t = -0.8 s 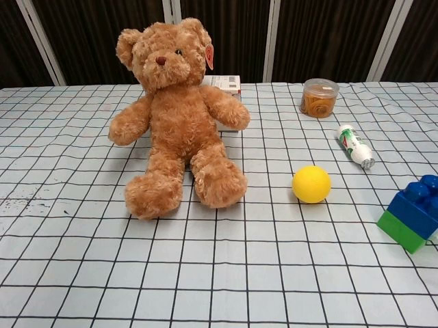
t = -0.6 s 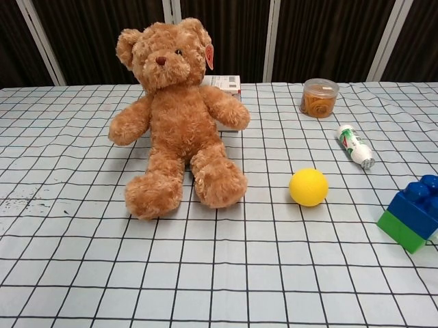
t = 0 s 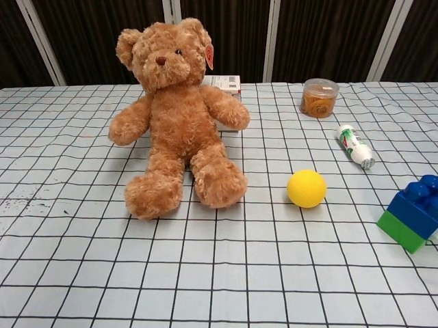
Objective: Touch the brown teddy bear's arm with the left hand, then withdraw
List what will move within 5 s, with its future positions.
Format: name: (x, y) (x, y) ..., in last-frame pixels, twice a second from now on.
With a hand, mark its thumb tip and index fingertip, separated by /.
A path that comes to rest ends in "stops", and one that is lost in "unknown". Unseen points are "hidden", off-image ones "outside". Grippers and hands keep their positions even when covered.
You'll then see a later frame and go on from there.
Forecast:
five-fingered robot hand: outside outside (83, 157)/(85, 118) (126, 151)/(122, 121) (131, 137)/(127, 113) (121, 121)/(118, 108) (122, 120)/(119, 108) (126, 122)/(122, 109) (128, 127)/(123, 113) (131, 130)/(125, 115) (131, 118)/(127, 103)

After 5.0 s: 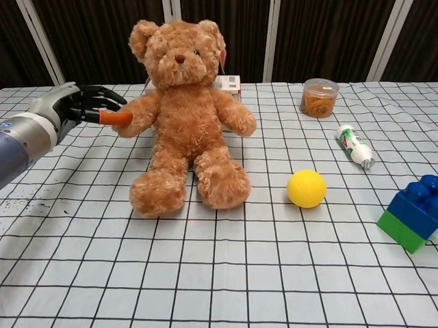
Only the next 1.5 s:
brown teddy bear: (188, 120) (177, 121) stops
five-fingered robot hand: (131, 118)/(127, 103) (128, 128)/(120, 97) (89, 135)/(92, 92) outside

